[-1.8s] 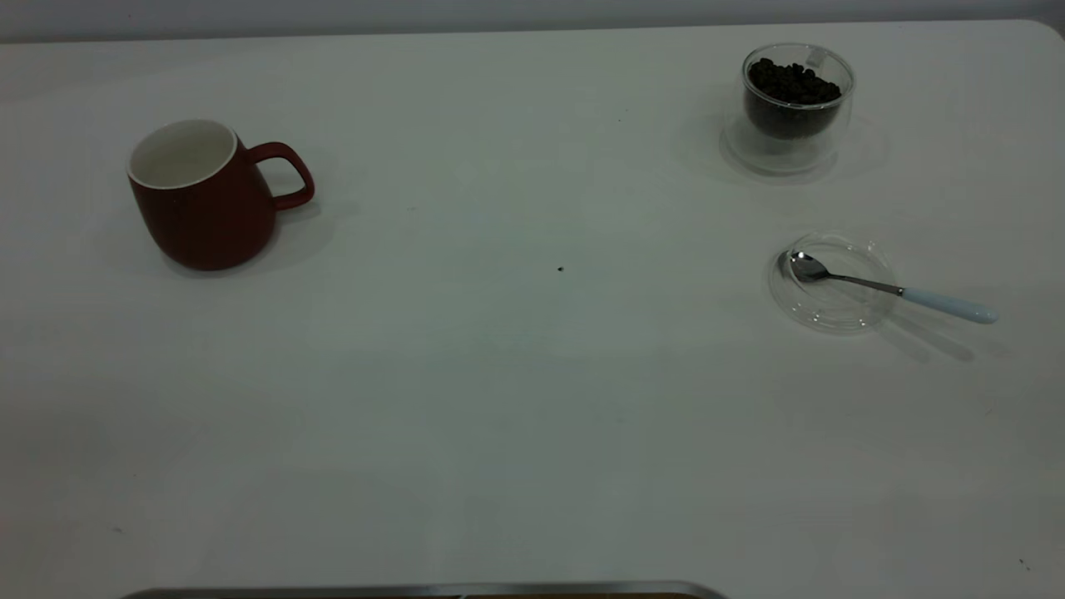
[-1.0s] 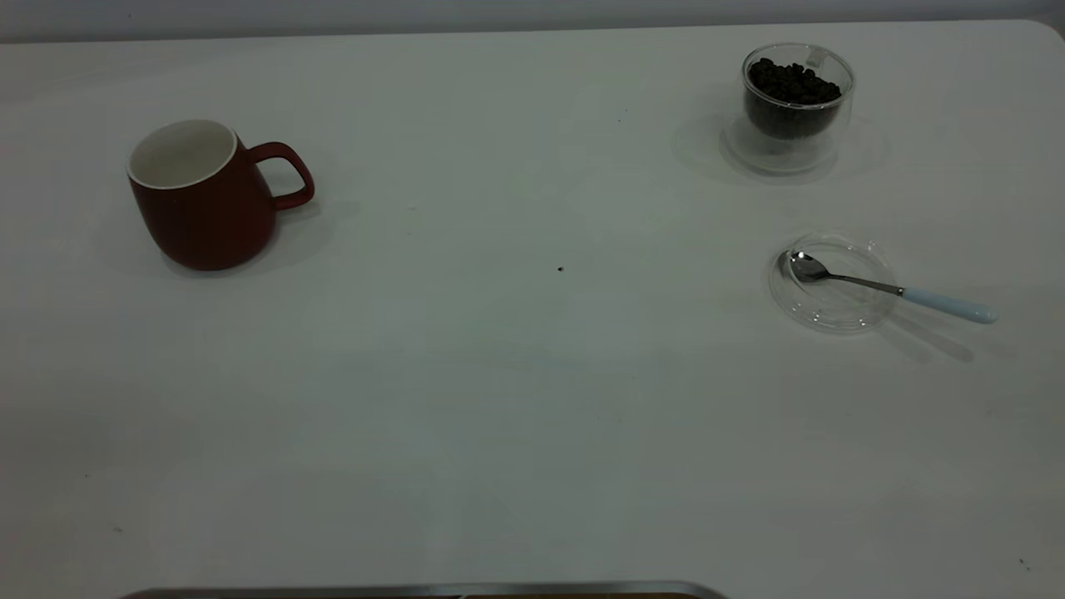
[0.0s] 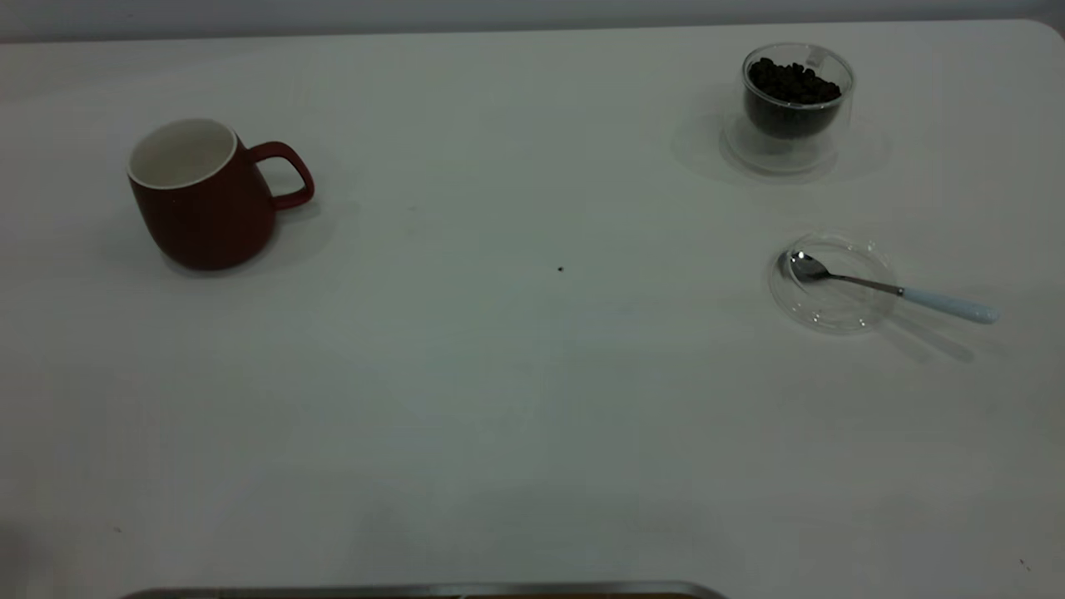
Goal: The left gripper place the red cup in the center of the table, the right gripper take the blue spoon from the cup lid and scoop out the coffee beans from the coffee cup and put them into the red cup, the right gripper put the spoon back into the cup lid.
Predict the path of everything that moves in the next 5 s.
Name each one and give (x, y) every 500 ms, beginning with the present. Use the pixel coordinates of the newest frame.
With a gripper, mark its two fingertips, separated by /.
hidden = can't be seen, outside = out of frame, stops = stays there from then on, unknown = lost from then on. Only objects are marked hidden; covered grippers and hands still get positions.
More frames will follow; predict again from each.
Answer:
red cup: (216, 195) (216, 195) (216, 195) (216, 195) (251, 192) (338, 187) (456, 172) (505, 165) stops
robot's left gripper: outside outside outside (57, 110)/(51, 161) (128, 159)/(114, 210) (236, 139)/(219, 191) (384, 114)/(378, 170) (406, 50)/(414, 109) outside outside outside

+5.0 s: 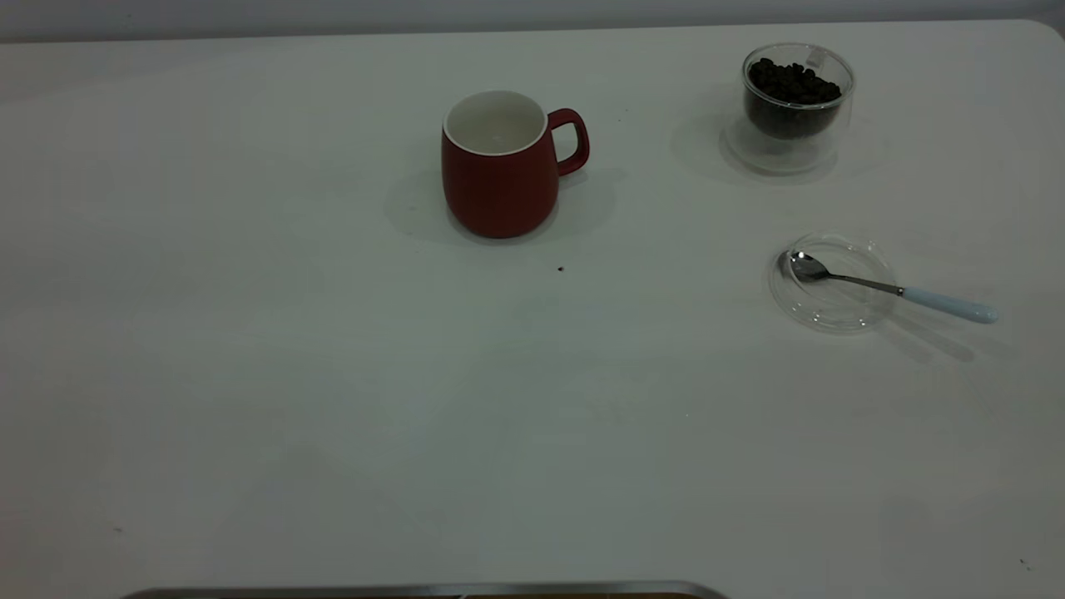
robot's right gripper: outside outside outside outside outside outside outside (1036, 54)/outside (944, 145)/(1006, 209) (979, 253)/(1022, 326) (984, 293)/(1009, 365)

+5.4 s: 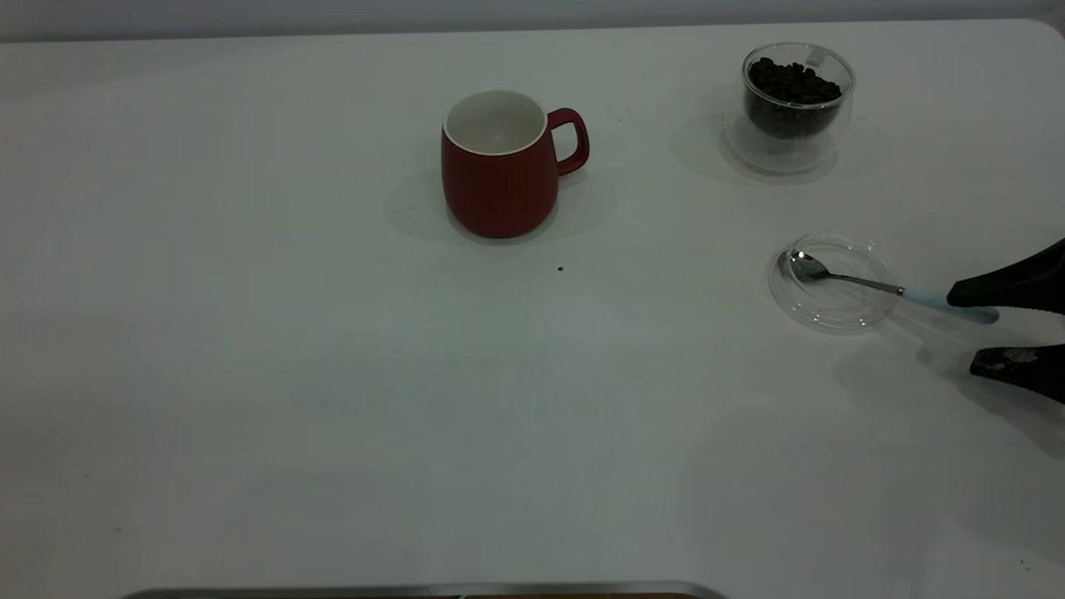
blue-handled spoon: (890, 288) (890, 288) (890, 288) (889, 287) (886, 283) (884, 273) (890, 269) (903, 252) (940, 179) (923, 87) (918, 46)
robot's right gripper: (962, 301)/(983, 369) (964, 287)/(983, 352) (947, 281)/(965, 341) (940, 289)/(954, 335) (944, 307)/(952, 329) (942, 299)/(947, 313) (941, 293)/(945, 306) (966, 282)/(971, 294) (1013, 231)/(1019, 244) (998, 88)/(1003, 100) (964, 41)/(974, 48)

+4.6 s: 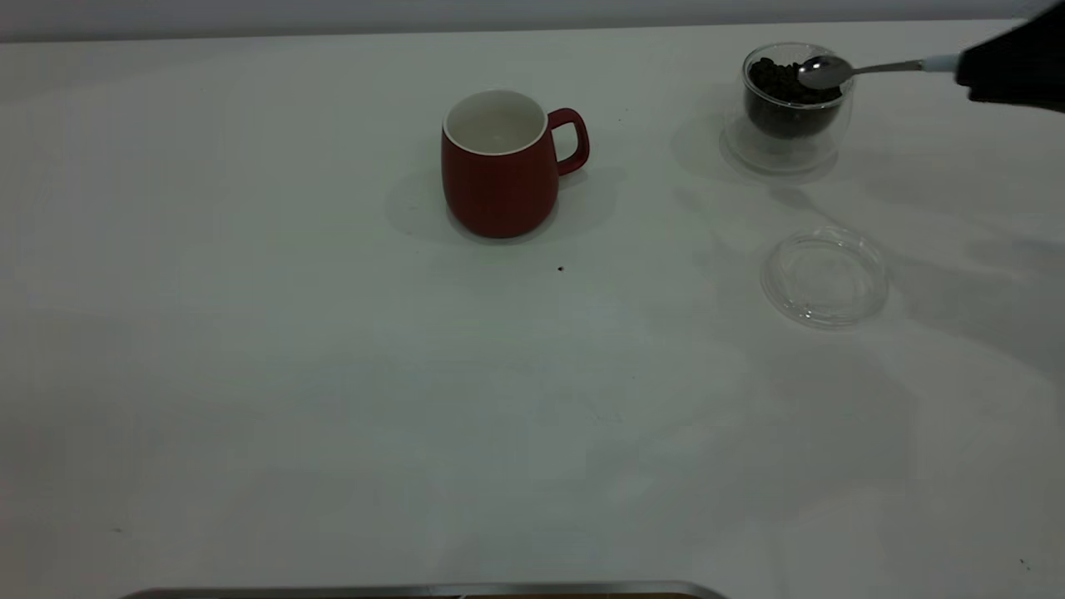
blue-handled spoon: (912, 67) (920, 41) (902, 73) (874, 91) (864, 81) (861, 62) (853, 43) hidden hidden (586, 67) (588, 82)
robot's right gripper: (977, 76)/(984, 86) (967, 39)/(977, 47) (936, 77)/(946, 84) (905, 91)/(913, 99) (892, 94)/(898, 105) (906, 69)/(911, 82) (896, 48)/(899, 61) (889, 31)/(891, 45) (828, 9)/(830, 24) (697, 39)/(700, 54) (628, 86)/(635, 97)

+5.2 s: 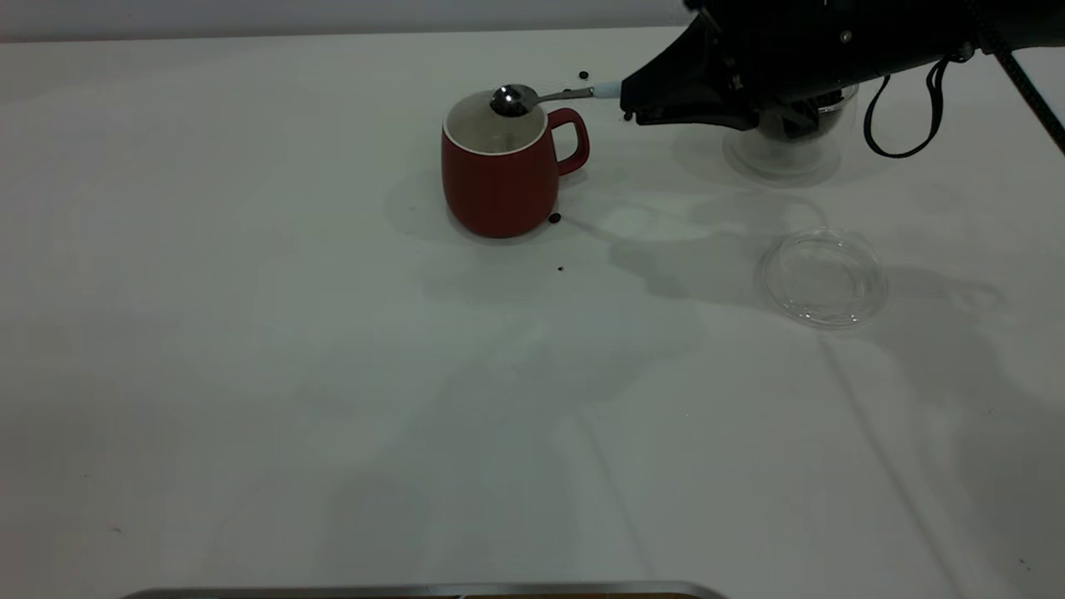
blue-handled spoon: (589, 93) (590, 91) (619, 60) (768, 98) (884, 182) (932, 228) (920, 252) (890, 256) (877, 262) (875, 264) (875, 271)
robot's right gripper: (636, 100)/(644, 109) (640, 107)/(647, 107) (657, 67)/(666, 74) (825, 91)/(832, 104) (948, 202)/(955, 216) (988, 232)/(997, 246) (975, 254)/(983, 267) (941, 263)/(948, 275) (919, 276)/(925, 289) (925, 291)/(931, 302) (931, 301)/(944, 321)

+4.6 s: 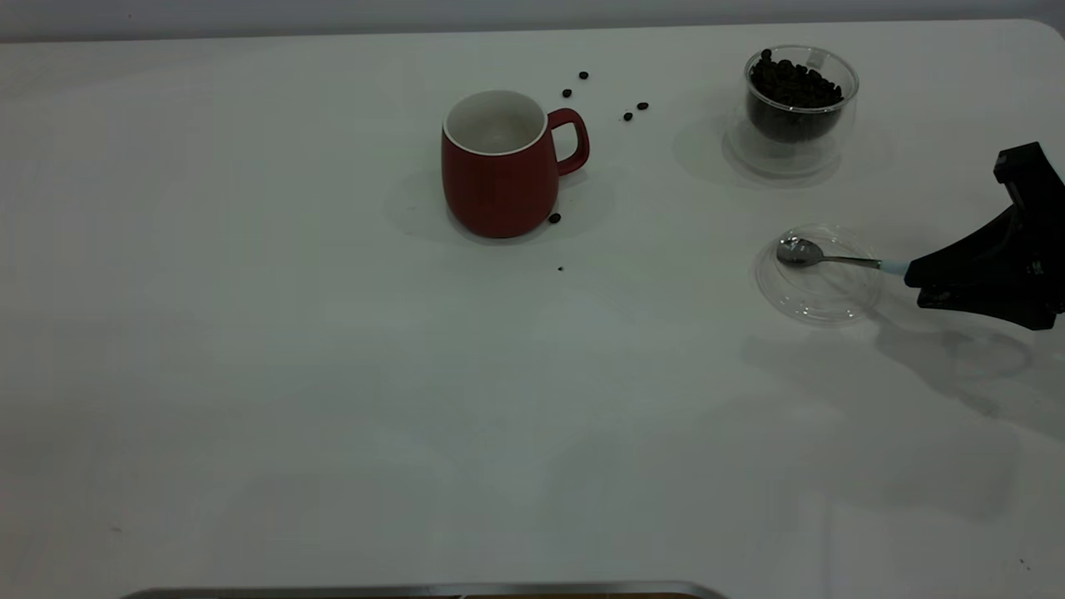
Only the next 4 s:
robot's right gripper: (925, 291)/(932, 303) (932, 303)/(948, 326) (931, 299)/(955, 335) (926, 293)/(959, 344) (992, 255)/(1035, 306) outside outside outside outside

